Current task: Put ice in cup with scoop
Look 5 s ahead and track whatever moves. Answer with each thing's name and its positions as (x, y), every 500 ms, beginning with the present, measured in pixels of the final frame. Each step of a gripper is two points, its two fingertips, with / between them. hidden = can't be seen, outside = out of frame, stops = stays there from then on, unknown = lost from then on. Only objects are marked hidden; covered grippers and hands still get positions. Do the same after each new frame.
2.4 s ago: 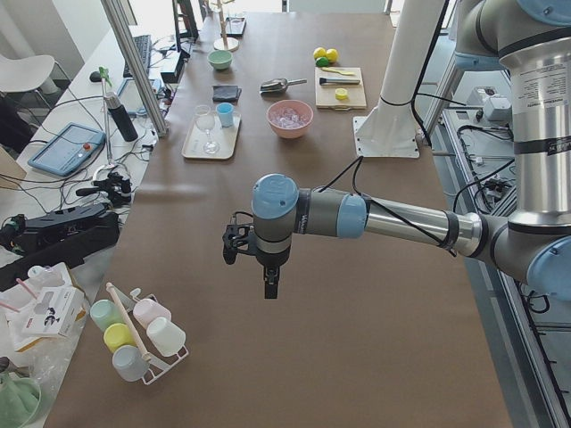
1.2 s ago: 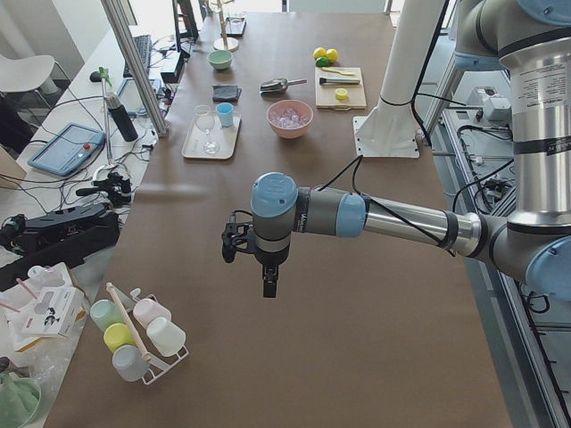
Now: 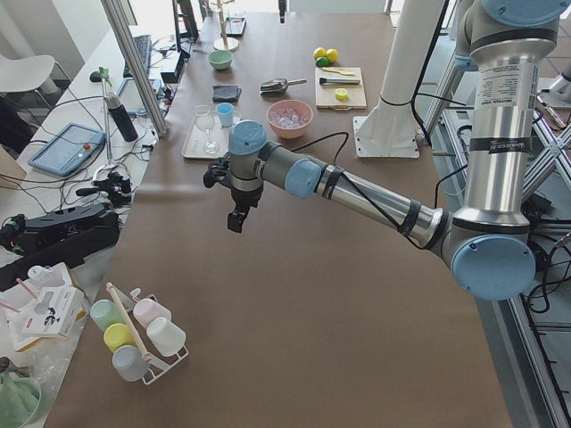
metal scoop: (278, 86) (278, 86) (278, 86) (278, 86) (278, 86) (278, 86) (278, 85) (278, 84) (272, 68) (268, 53) (272, 47)
robot's left gripper: (238, 225)/(254, 203) (250, 191)/(270, 175) (255, 172)/(277, 159) (245, 161)/(267, 151) (255, 159)/(276, 150) (255, 158)/(276, 154) (262, 157)/(283, 157) (262, 153)/(283, 154) (263, 148)/(284, 150) (262, 146)/(282, 148) (265, 143)/(286, 145)
robot's right gripper: (285, 26)/(284, 20) (289, 49)/(288, 42) (298, 73)/(298, 64) (302, 87)/(302, 78) (302, 89)/(302, 81) (302, 90)/(302, 81) (303, 89)/(303, 83) (303, 87)/(303, 85) (304, 78)/(303, 76) (291, 51)/(290, 49) (293, 43)/(291, 41)

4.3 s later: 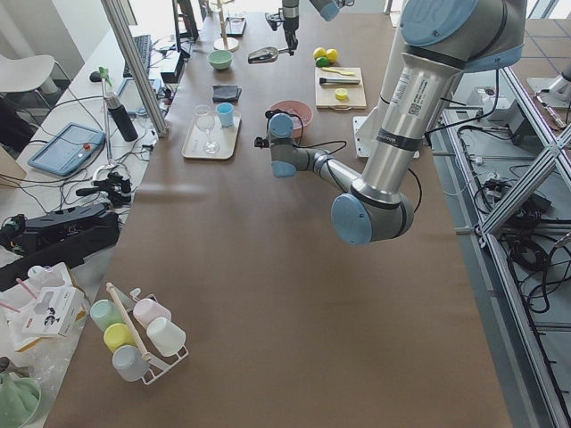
metal scoop: (267, 55) (270, 49) (274, 42) (281, 45) (291, 62) (295, 71) (297, 78) (300, 85) (302, 90) (301, 94) (299, 98)
robot's left gripper: (262, 147)/(282, 149) (264, 144)/(285, 145) (268, 142)/(288, 144) (273, 141)/(293, 142) (276, 140)/(296, 142) stops
robot's right gripper: (295, 59)/(294, 57) (292, 45)/(290, 43) (297, 33)/(294, 31) (298, 25)/(295, 24) (304, 41)/(299, 40) (312, 46)/(308, 45) (313, 50)/(309, 50) (314, 57)/(310, 56) (318, 63)/(314, 61) (317, 68)/(314, 66) (315, 75)/(311, 73)

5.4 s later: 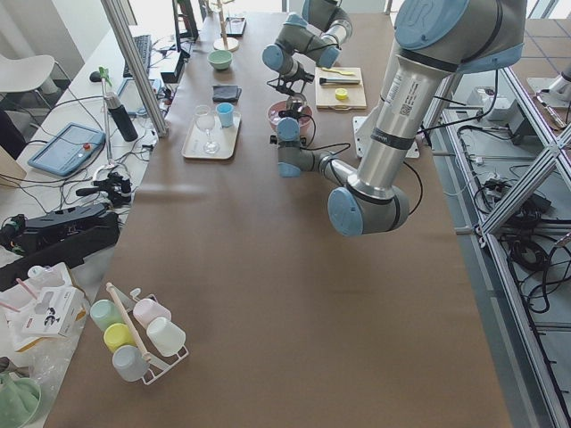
metal scoop: (297, 101) (297, 100) (297, 99) (298, 98) (298, 98) (300, 97) (300, 96) (299, 93) (297, 89) (282, 78) (268, 75)
robot's right gripper: (313, 81)/(309, 79) (311, 82)/(307, 81) (311, 82)/(307, 81) (309, 84)/(305, 84) (310, 85)/(306, 84) (310, 85)/(306, 85) (311, 84)/(307, 84) (312, 86)/(307, 85) (308, 78)/(304, 78) (303, 70)/(299, 70) (294, 67)/(291, 66)

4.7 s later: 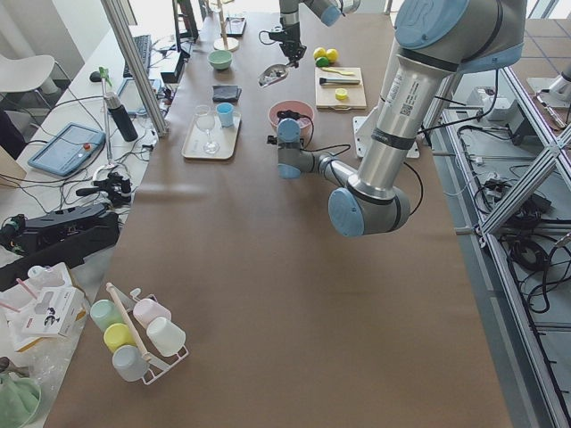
metal scoop: (276, 73) (262, 76) (248, 80) (241, 87) (243, 90) (246, 90) (246, 89) (248, 87) (256, 74) (265, 71) (274, 69)
robot's right gripper: (299, 68)/(296, 68) (288, 67)/(285, 66) (277, 73)/(275, 71) (267, 81)/(266, 78) (269, 83)/(268, 80) (273, 82)/(273, 79) (274, 80)/(274, 78) (275, 80)/(274, 78) (284, 69)/(283, 67) (295, 63)/(295, 61) (300, 70)/(300, 68)

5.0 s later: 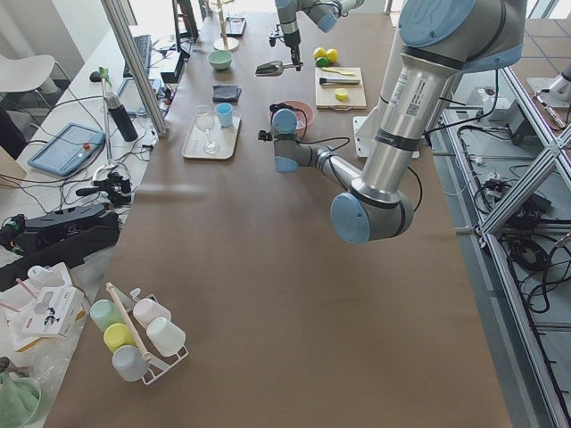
metal scoop: (274, 69) (276, 74) (278, 78) (281, 81) stops
robot's left gripper: (266, 140)/(286, 142) (259, 142)/(281, 142) (248, 158)/(271, 153) (230, 192)/(254, 182) (227, 236)/(248, 217) (232, 270)/(248, 245) (232, 273)/(247, 247) (234, 275)/(249, 249) (246, 280)/(259, 253) (251, 282)/(262, 253) (252, 281)/(261, 252)
robot's right gripper: (300, 70)/(300, 68) (304, 78)/(304, 75) (304, 83)/(304, 80) (307, 84)/(307, 82) (307, 85)/(308, 83) (307, 87)/(307, 83) (307, 86)/(307, 77) (300, 75)/(298, 67) (295, 66)/(291, 57) (292, 60)/(289, 50) (289, 51)/(286, 41)

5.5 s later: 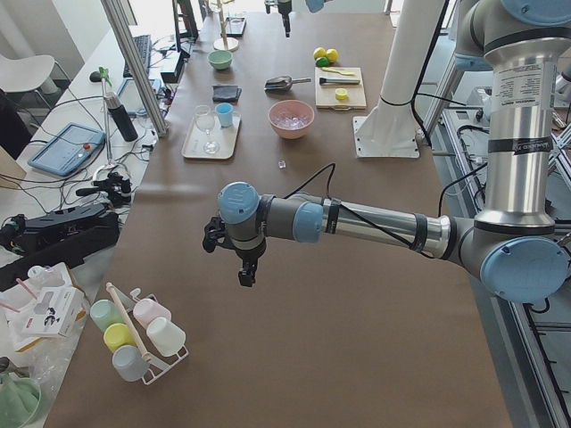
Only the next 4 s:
robot's right gripper: (289, 36)/(287, 26) (289, 21)/(288, 13) (288, 13)/(288, 5) stops

